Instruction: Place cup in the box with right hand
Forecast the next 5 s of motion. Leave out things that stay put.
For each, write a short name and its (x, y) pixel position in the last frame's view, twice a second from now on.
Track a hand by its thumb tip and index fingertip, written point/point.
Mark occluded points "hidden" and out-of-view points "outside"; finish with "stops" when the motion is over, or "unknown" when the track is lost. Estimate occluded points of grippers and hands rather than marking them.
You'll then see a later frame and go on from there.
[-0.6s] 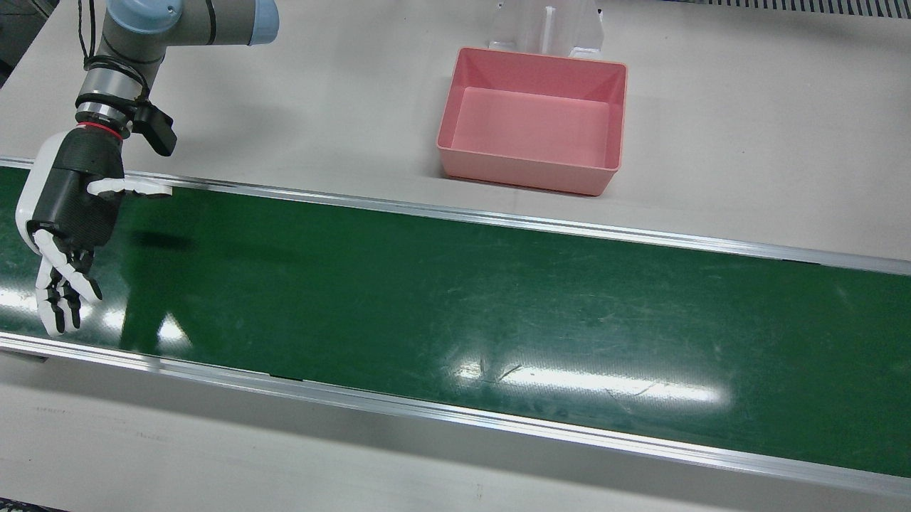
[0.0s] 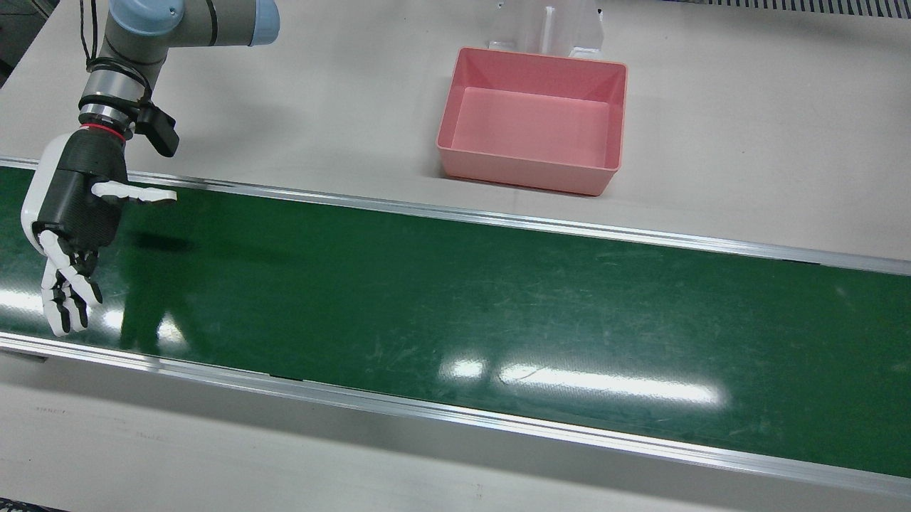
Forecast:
light blue plastic cup: hidden hidden (884, 341) (796, 327) (707, 313) (617, 301) (526, 288) (435, 276) (359, 267) (282, 258) (227, 247)
five-fingered robot hand: (175, 198)/(101, 303) (186, 199)/(115, 310) (195, 199)/(128, 313) (201, 194)/(136, 310) (207, 190)/(144, 308) (214, 190)/(154, 305) (222, 192)/(165, 303) (229, 193)/(175, 302) (231, 198)/(179, 300) (233, 203)/(183, 298) (220, 210)/(179, 291)

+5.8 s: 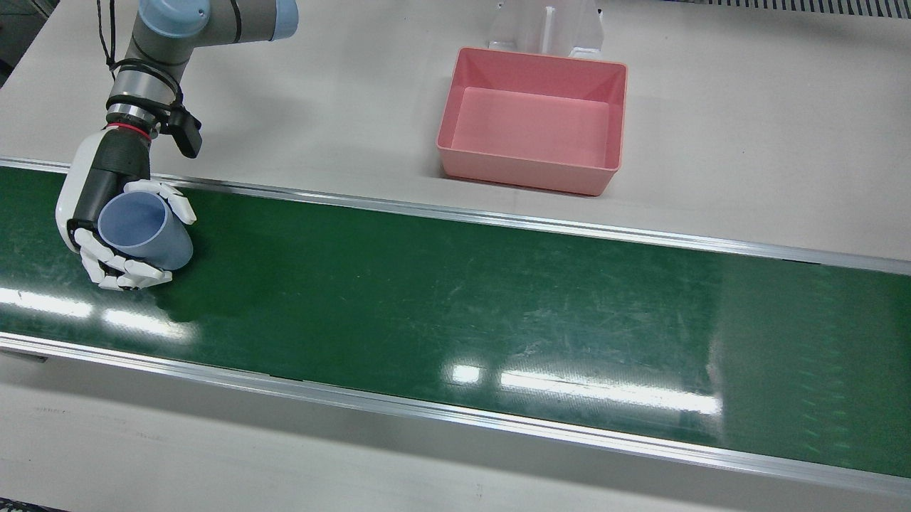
light blue plastic cup: (145, 230) (258, 175) (370, 121) (473, 74) (494, 101) (516, 128) (533, 137) (549, 137) (563, 136) (575, 134) (587, 133)
five-fingered robot hand: (194, 222)/(171, 277) (297, 158)/(288, 217) (400, 94)/(405, 157) (494, 36)/(513, 102) (513, 21)/(532, 103) (532, 7)/(552, 104) (441, 38)/(440, 139) (298, 90)/(268, 191) outside outside outside

